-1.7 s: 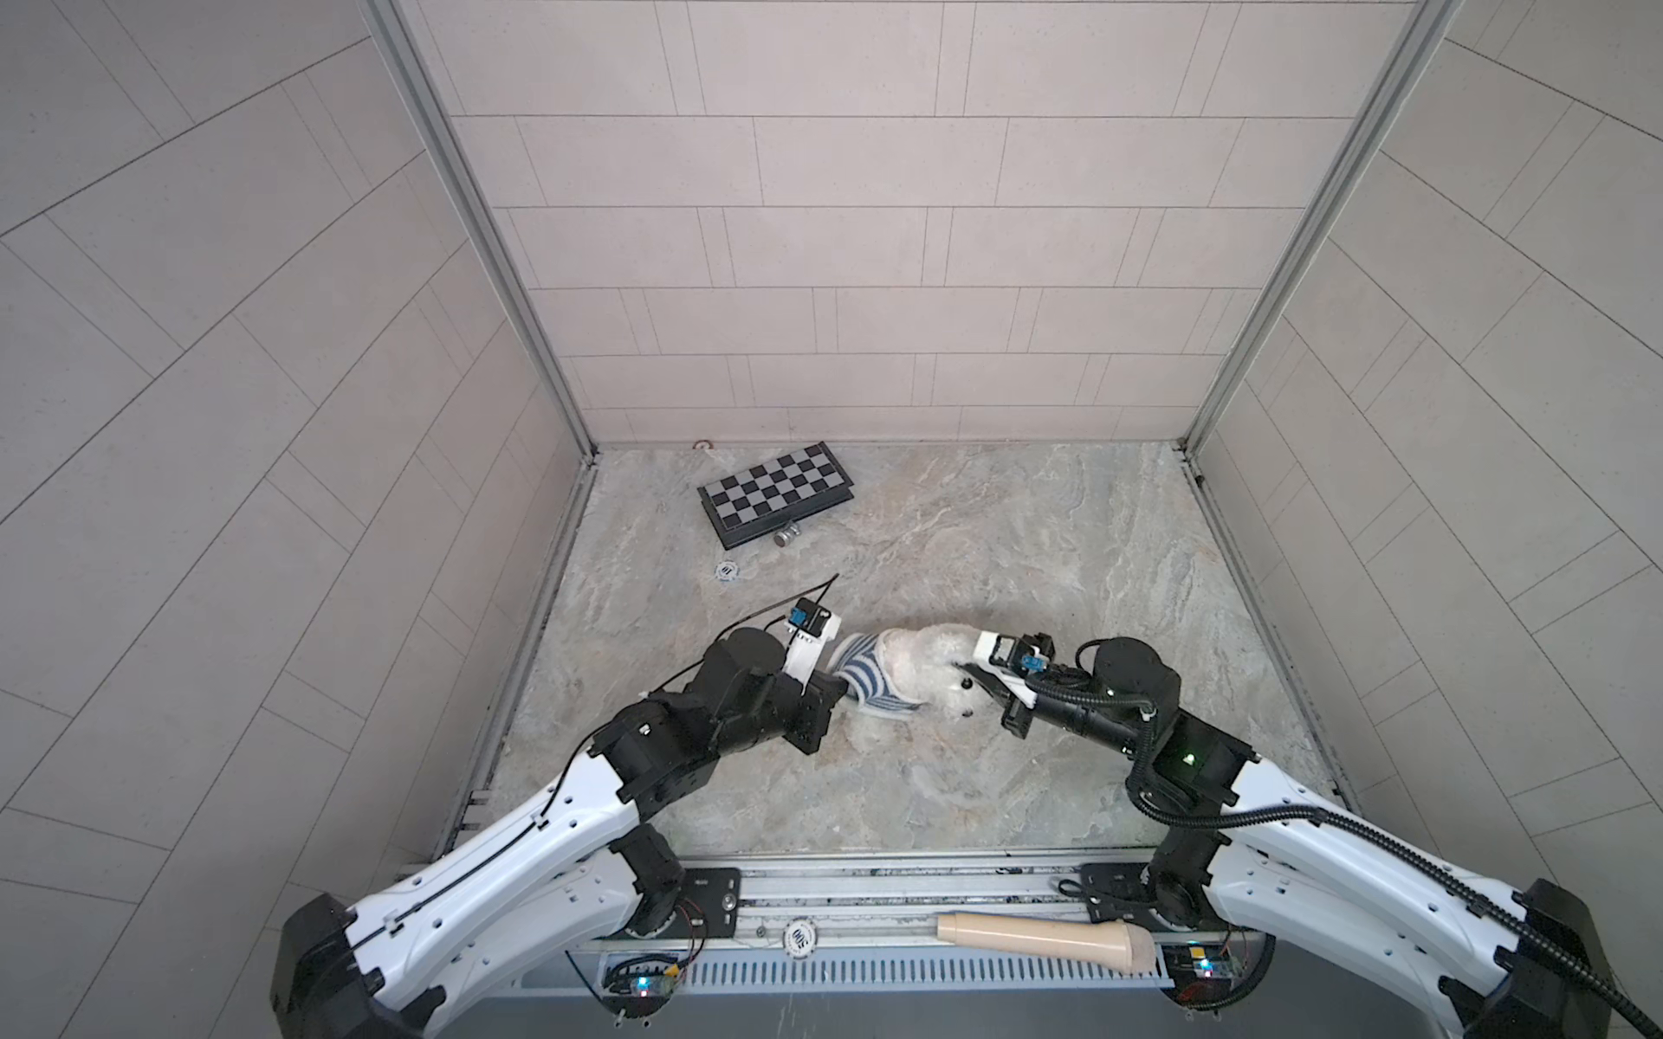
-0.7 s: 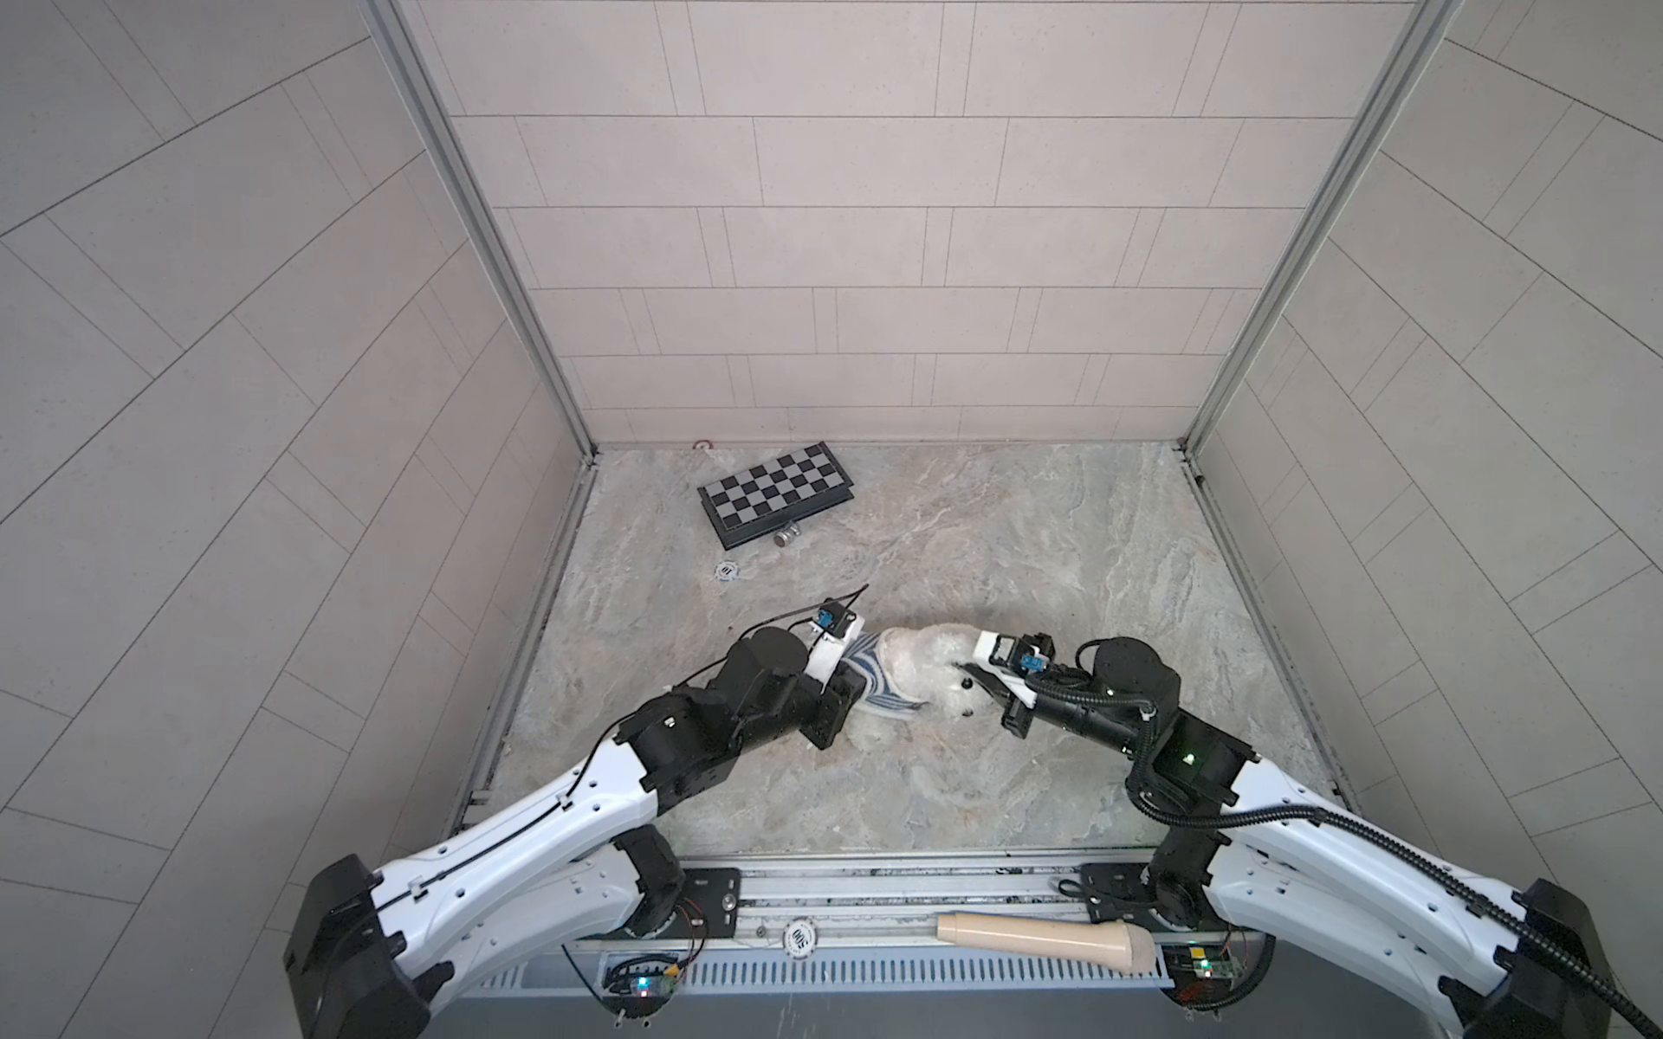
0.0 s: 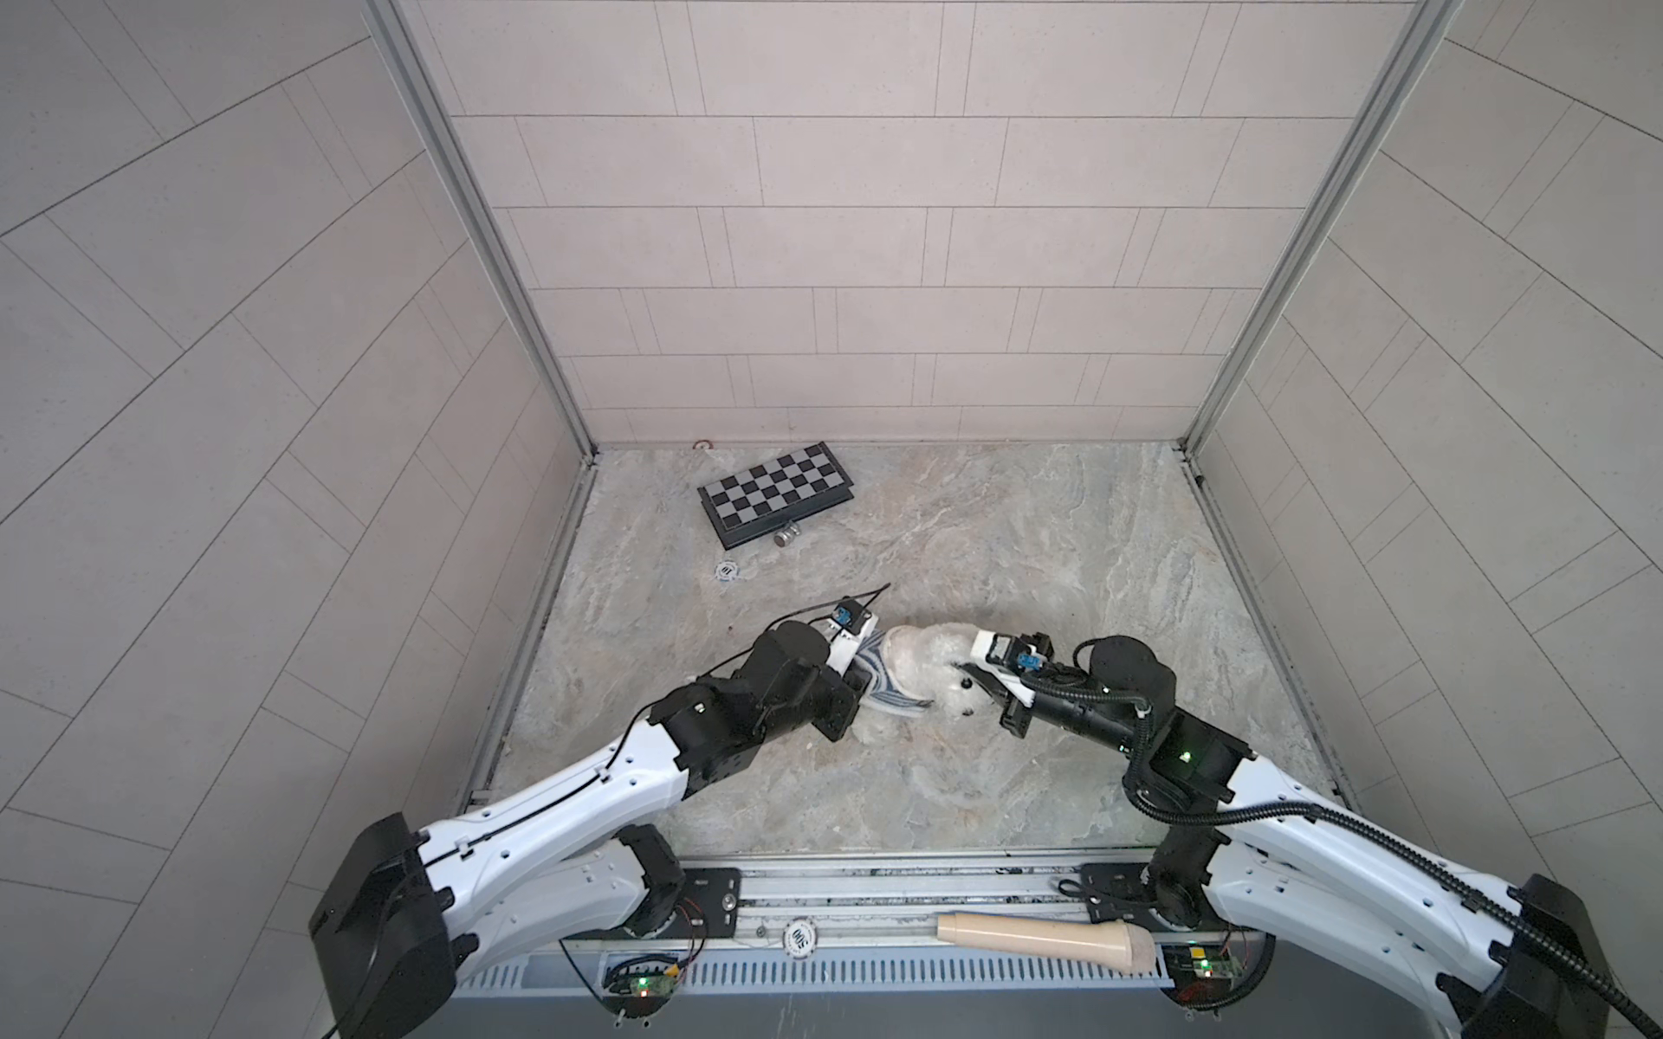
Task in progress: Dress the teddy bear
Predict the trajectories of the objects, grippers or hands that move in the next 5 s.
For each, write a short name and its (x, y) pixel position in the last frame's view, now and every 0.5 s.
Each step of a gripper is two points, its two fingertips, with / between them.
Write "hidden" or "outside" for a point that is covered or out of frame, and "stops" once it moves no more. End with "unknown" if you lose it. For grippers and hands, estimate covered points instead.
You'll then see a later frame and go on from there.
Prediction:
right gripper: (956, 662)/(967, 675) (954, 662)/(965, 674) (957, 655)/(968, 667) (954, 643)/(968, 650) (934, 653)/(953, 648) (910, 683)/(928, 666) (888, 695)/(906, 672) (878, 701)/(894, 670) (891, 670)/(899, 665) (912, 663)/(915, 654) (913, 672)/(916, 662)

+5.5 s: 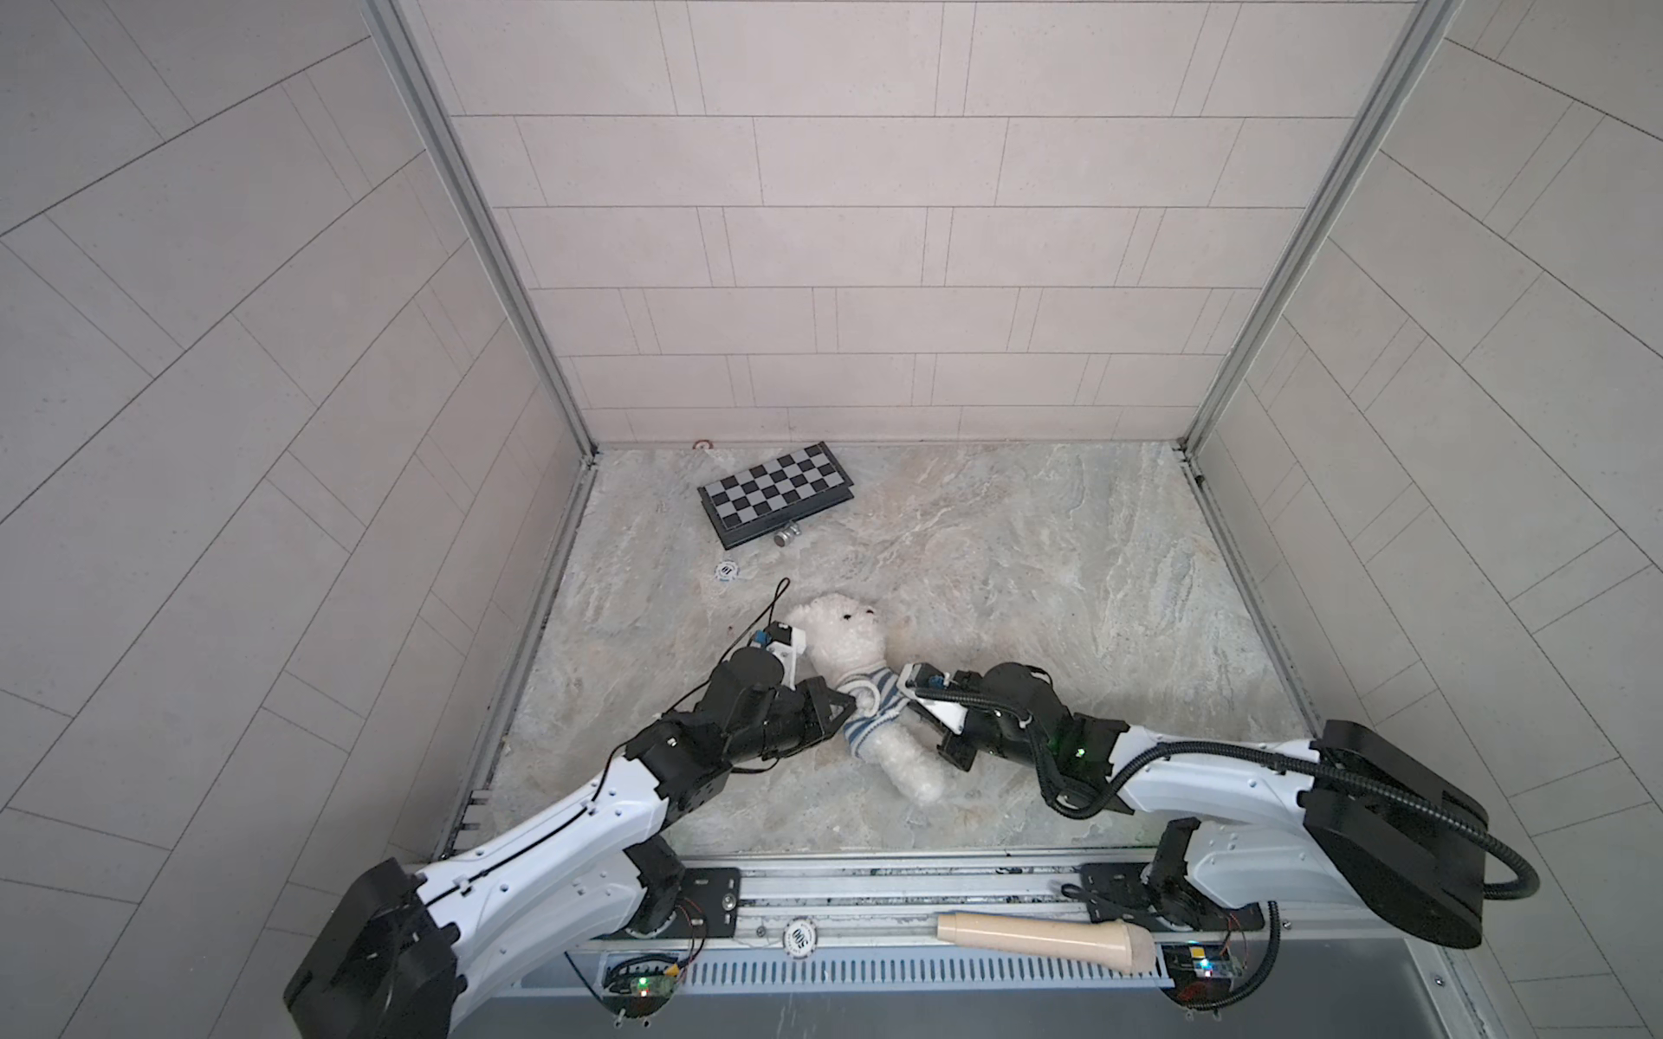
right gripper: (904, 696)/(907, 686) (886, 732)/(894, 725) (880, 741)/(888, 730) (875, 743)/(883, 733) (871, 746)/(880, 736) (873, 745)/(881, 735) (887, 738)/(893, 728) (904, 731)/(910, 720) (889, 735)/(899, 722) (876, 727)/(883, 717) (878, 714)/(886, 707)

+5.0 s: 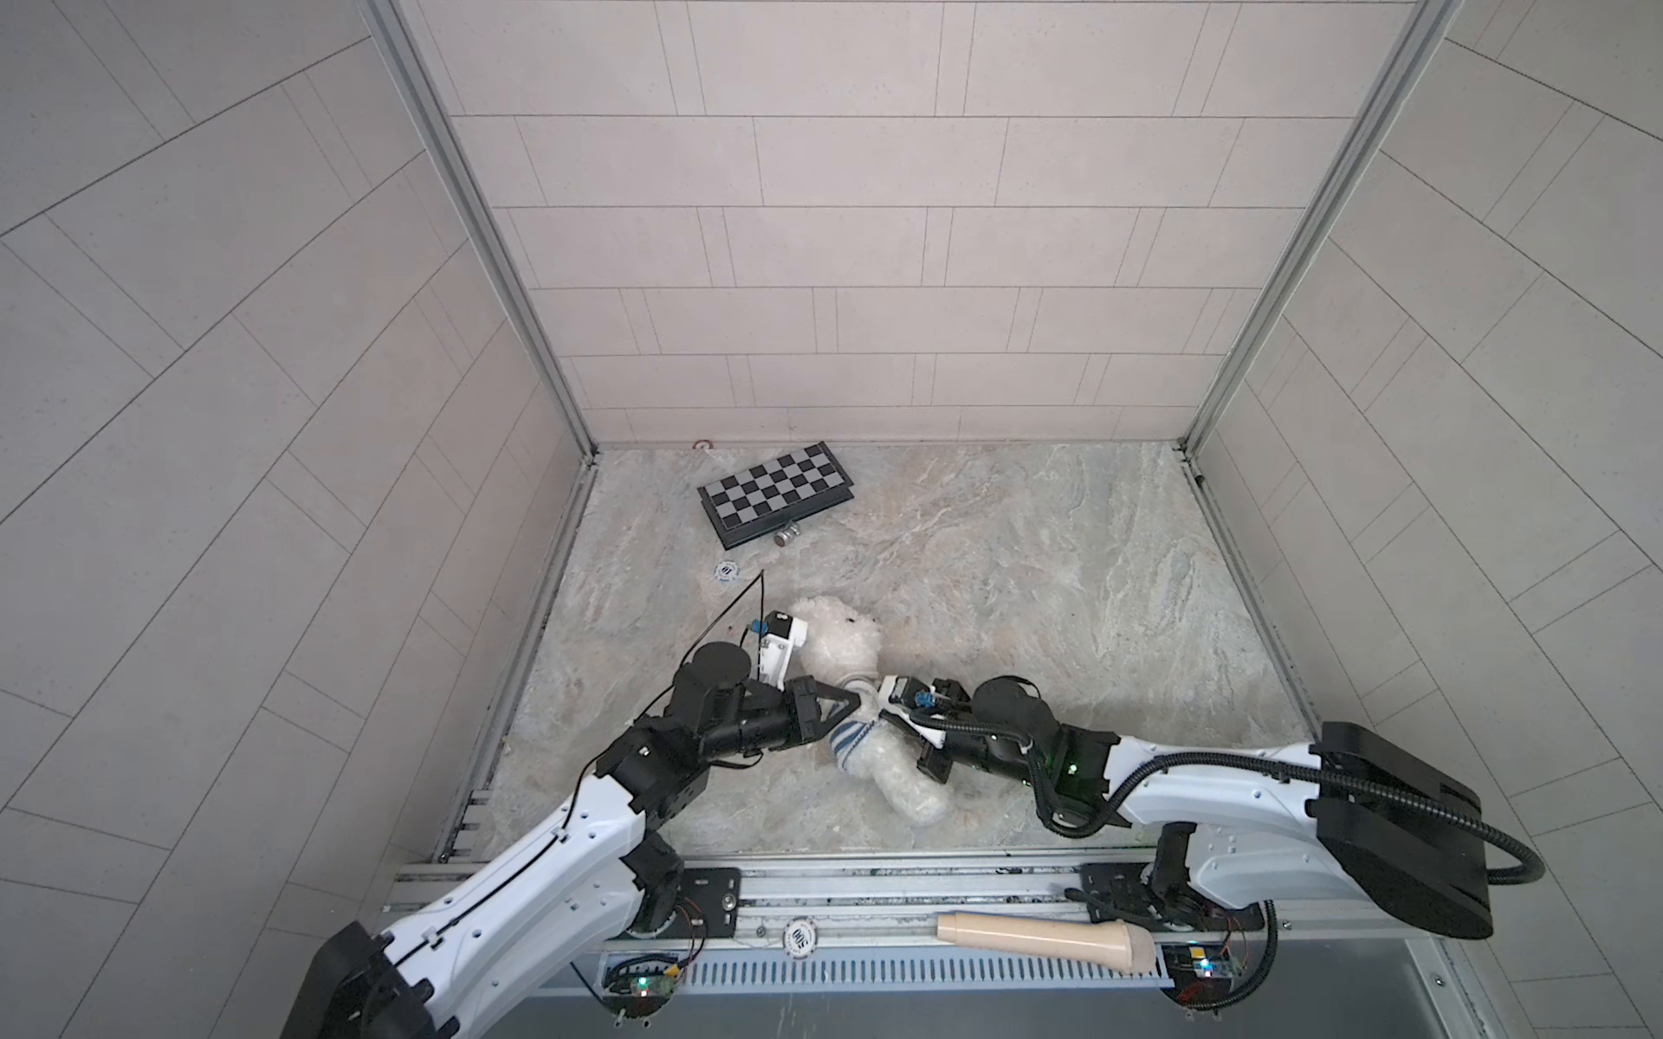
white teddy bear: (863, 707) (868, 714) (868, 722) (869, 728) (870, 730) (870, 728) (870, 725) (870, 725) (860, 735) (844, 735) (843, 734)
left gripper: (860, 696)/(860, 704) (860, 707)/(860, 714) (858, 724)/(857, 734) (855, 733)/(853, 744) (849, 730)/(847, 743) (853, 728)/(851, 741) (876, 725)/(873, 735) (860, 725)/(857, 735) (850, 732)/(844, 745) (831, 761)/(826, 777) (821, 752)/(817, 769)
right gripper: (878, 714)/(886, 707) (894, 722)/(899, 714) (879, 733)/(886, 724) (868, 741)/(876, 731) (864, 743)/(872, 732) (869, 739)/(876, 730) (886, 730)/(891, 722) (881, 732)/(889, 725) (855, 743)/(863, 732) stops

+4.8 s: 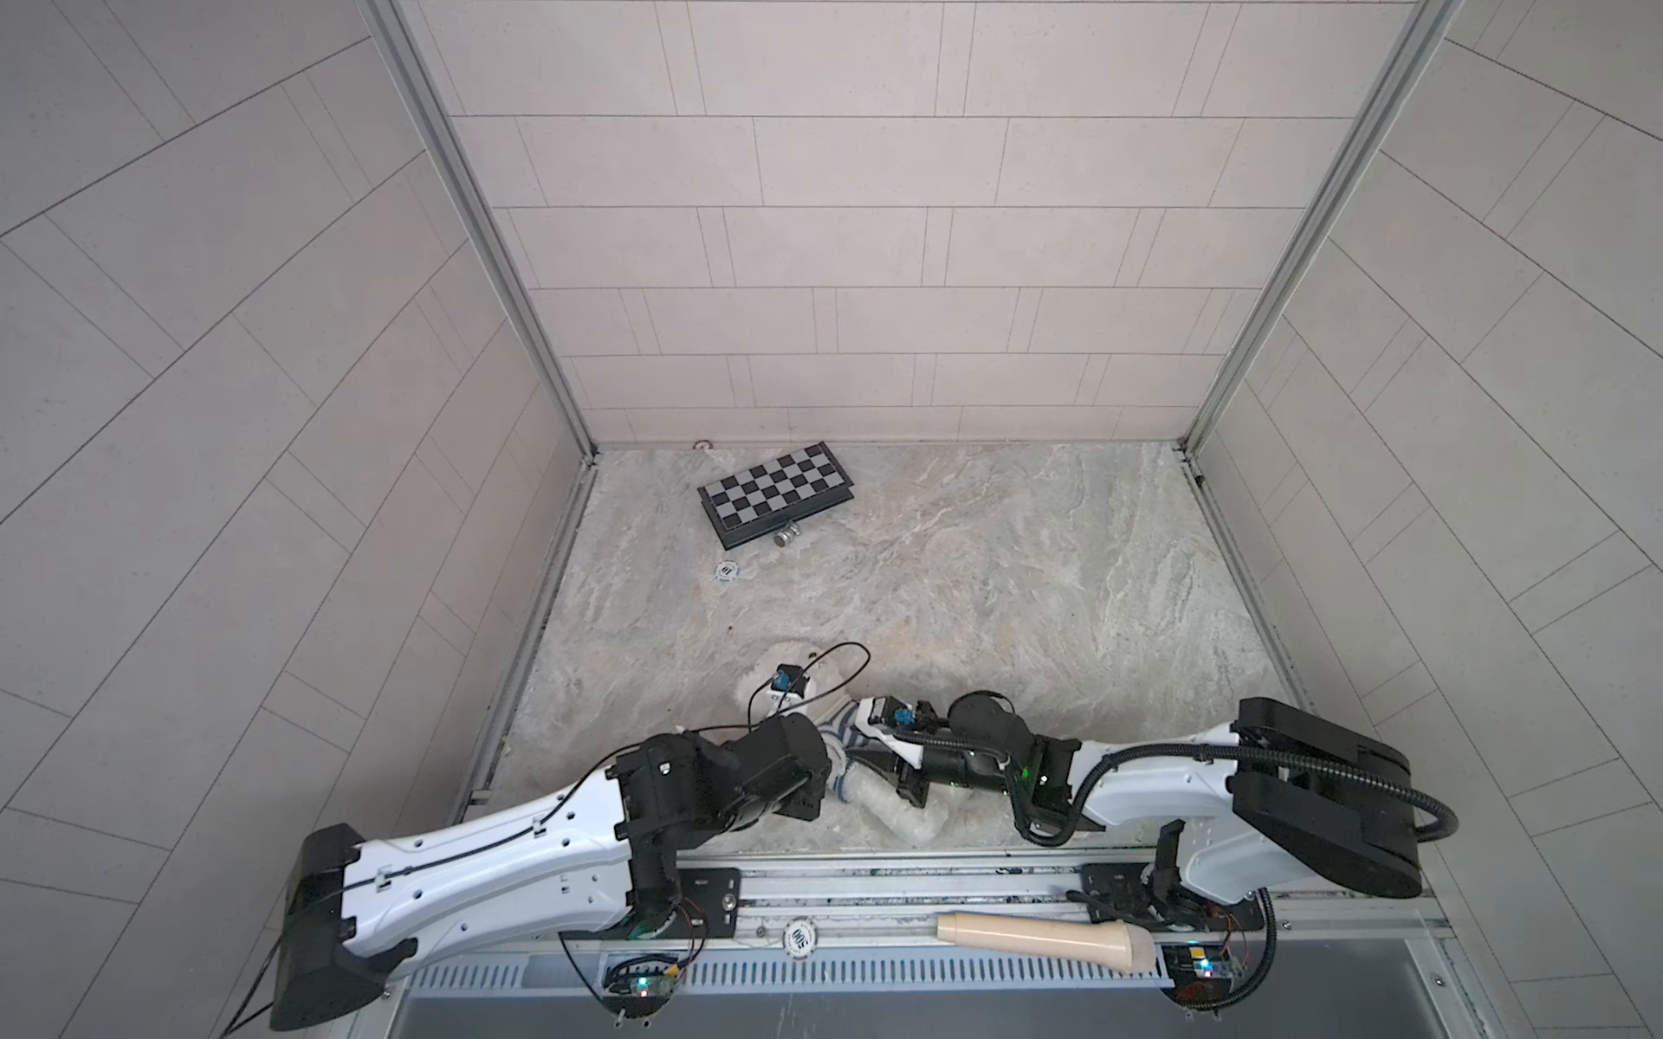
white teddy bear: (844, 735) (842, 733) (837, 728) (866, 698) (889, 680) (898, 671) (901, 682) (893, 697) (885, 706) stops
blue and white striped shirt: (842, 745) (839, 738) (835, 733) (872, 708) (900, 695) (908, 685) (913, 693) (901, 703) (885, 709) stops
left gripper: (831, 761)/(826, 777) (810, 742)/(807, 760) (815, 728)/(815, 741) (864, 689)/(864, 700) (903, 665)/(903, 675) (916, 665)/(916, 673) (905, 682)/(904, 691) (877, 712)/(874, 724) (857, 734)/(855, 747) stops
right gripper: (847, 748)/(855, 735) (845, 753)/(855, 738) (854, 744)/(862, 728) (890, 719)/(901, 705) (905, 698)/(921, 685) (925, 687)/(931, 674) (923, 699)/(929, 686) (907, 702)/(917, 688) (890, 703)/(900, 687) stops

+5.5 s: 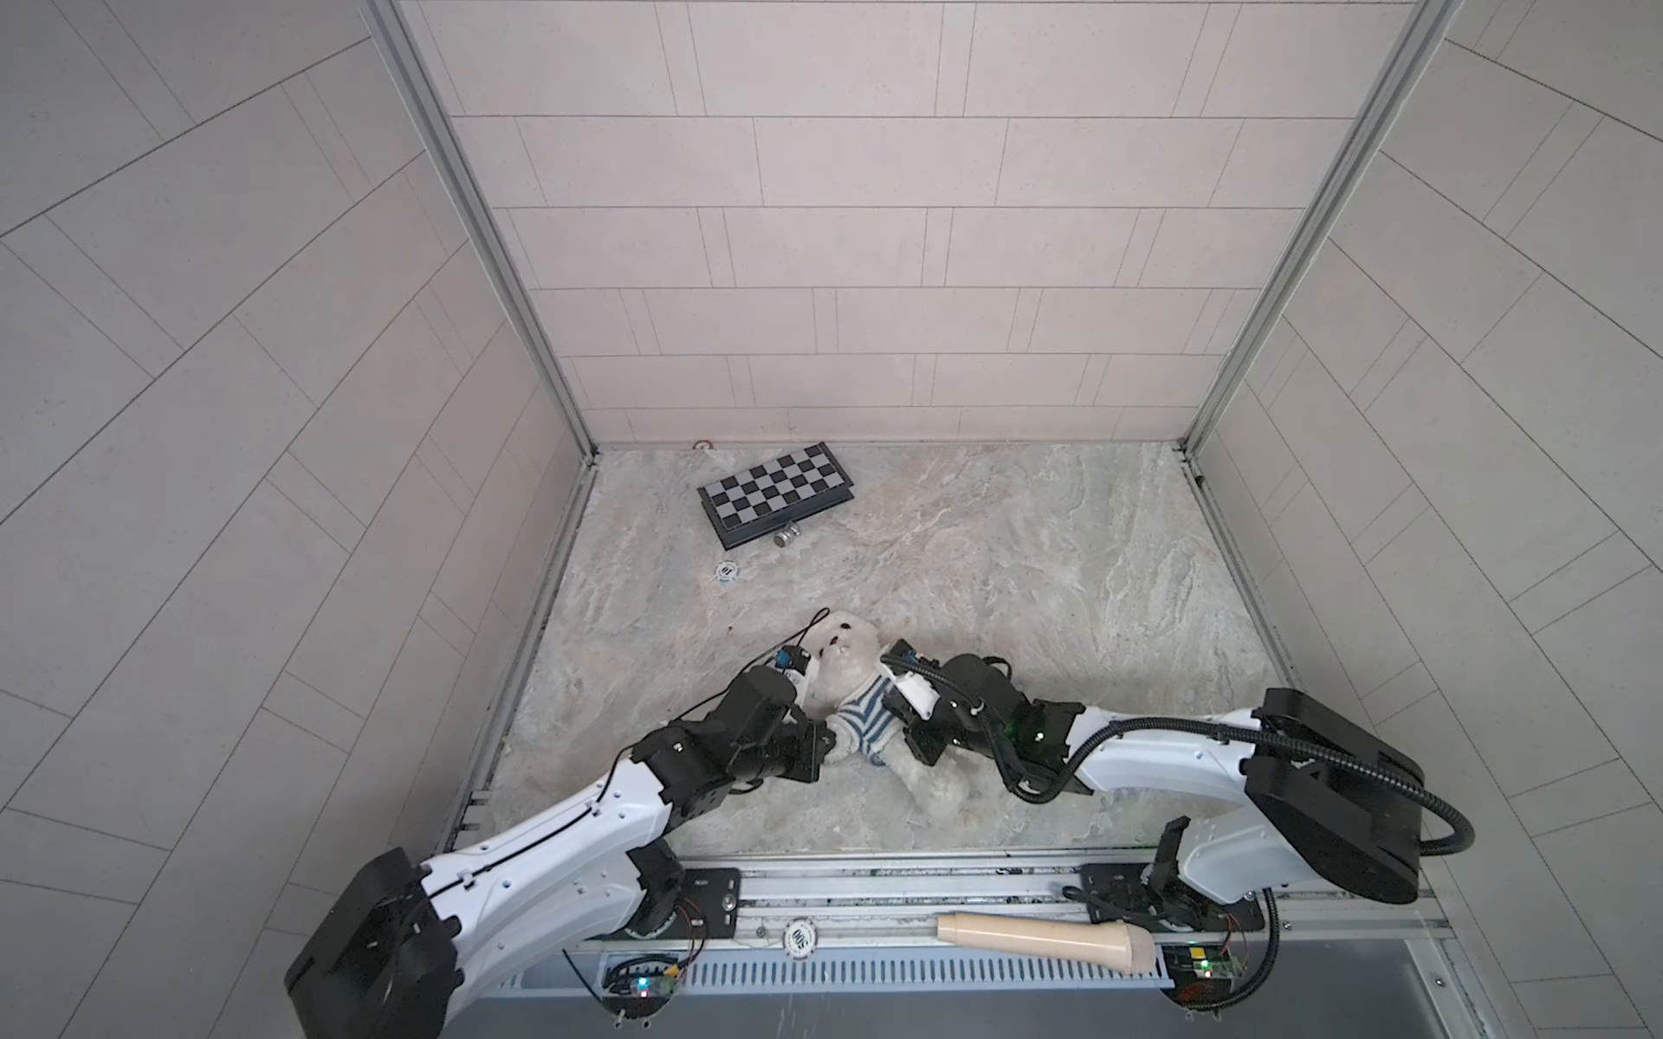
left gripper: (837, 732)/(834, 745) (839, 734)/(838, 747) (847, 737)/(846, 750) (848, 741)/(845, 754) (838, 737)/(835, 751) (827, 727)/(825, 744) (819, 718)/(816, 735) (821, 708)/(818, 724) (821, 696)/(819, 711) (824, 681)/(821, 697) (829, 668)/(826, 682)
right gripper: (883, 699)/(891, 686) (891, 693)/(899, 682) (894, 692)/(902, 681) (891, 695)/(899, 682) (891, 693)/(899, 681) (894, 687)/(903, 676) (897, 687)/(907, 676) (902, 707)/(911, 692) (919, 707)/(927, 695) (924, 703)/(933, 692) (898, 711)/(908, 700)

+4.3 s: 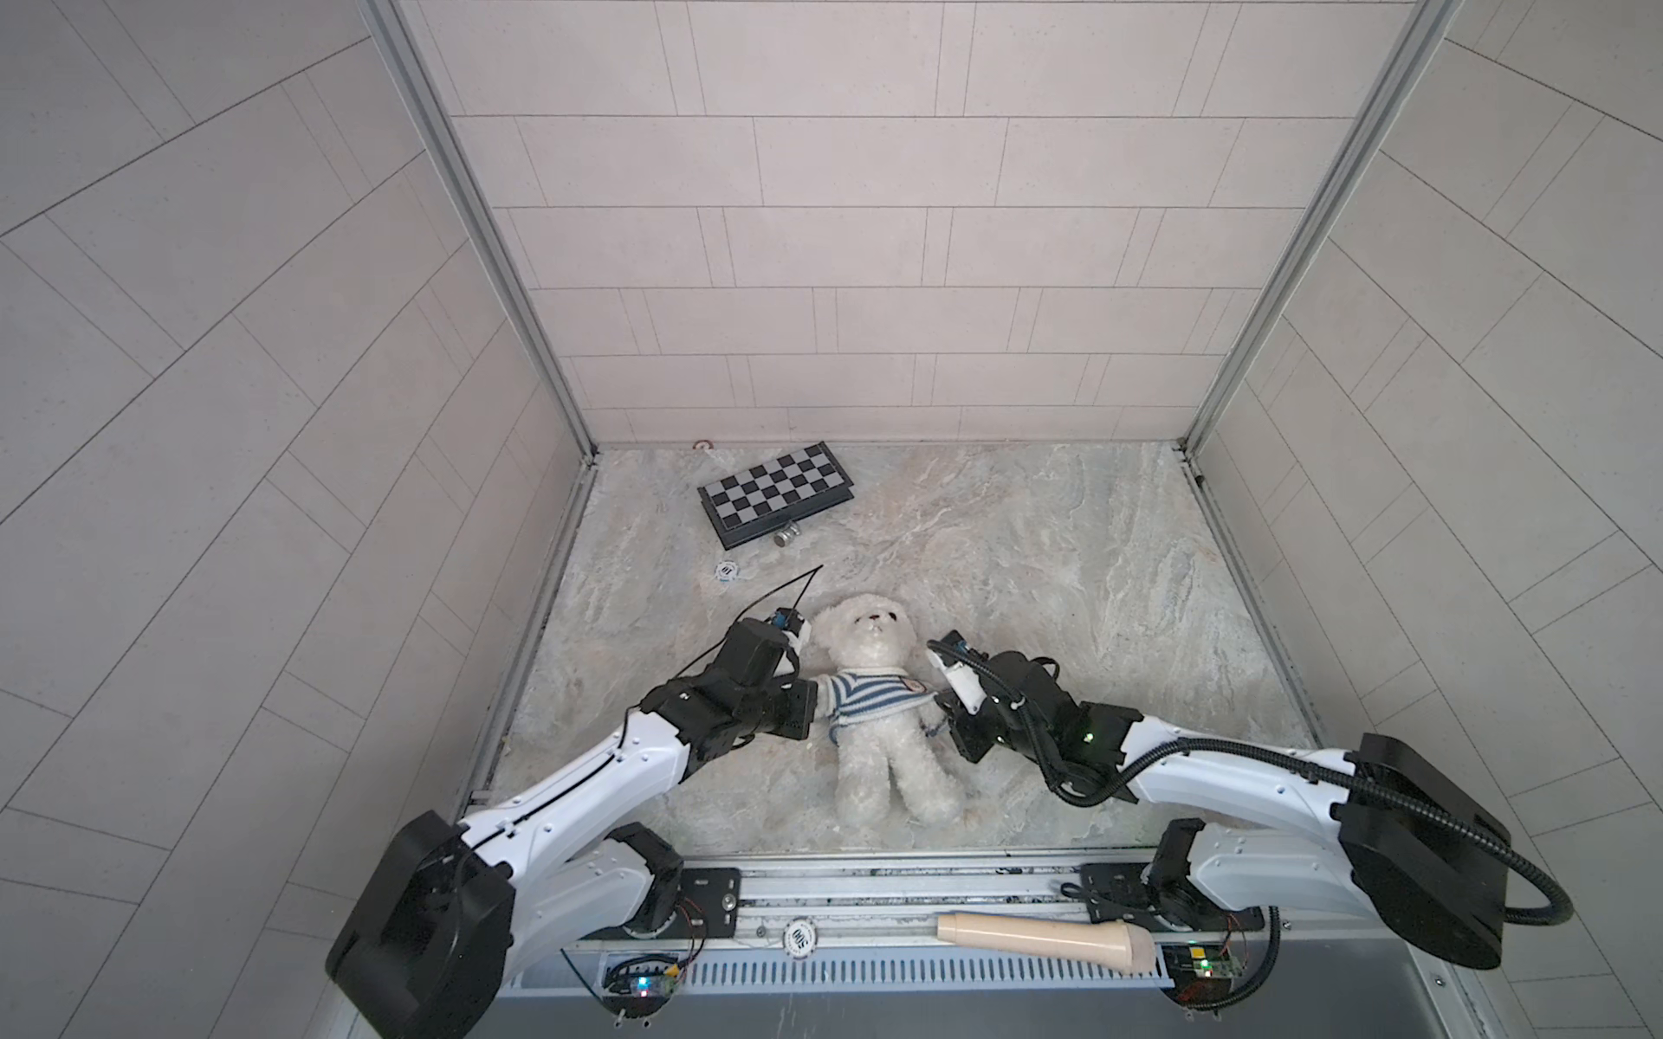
left gripper: (821, 688)/(819, 704) (826, 673)/(824, 688) (831, 662)/(829, 675) (819, 657)/(808, 694) (891, 701)/(876, 727) (874, 684)/(864, 707) (852, 668)/(844, 686) (852, 666)/(844, 685) (852, 665)/(844, 683) (851, 664)/(843, 684) (847, 666)/(839, 697)
right gripper: (933, 701)/(941, 691) (915, 704)/(925, 694) (878, 720)/(889, 707) (920, 673)/(946, 652) (946, 668)/(964, 657) (925, 678)/(947, 662) (909, 699)/(928, 681) (905, 672)/(923, 655) (900, 646)/(919, 630) (897, 636)/(918, 621) (920, 634)/(941, 621)

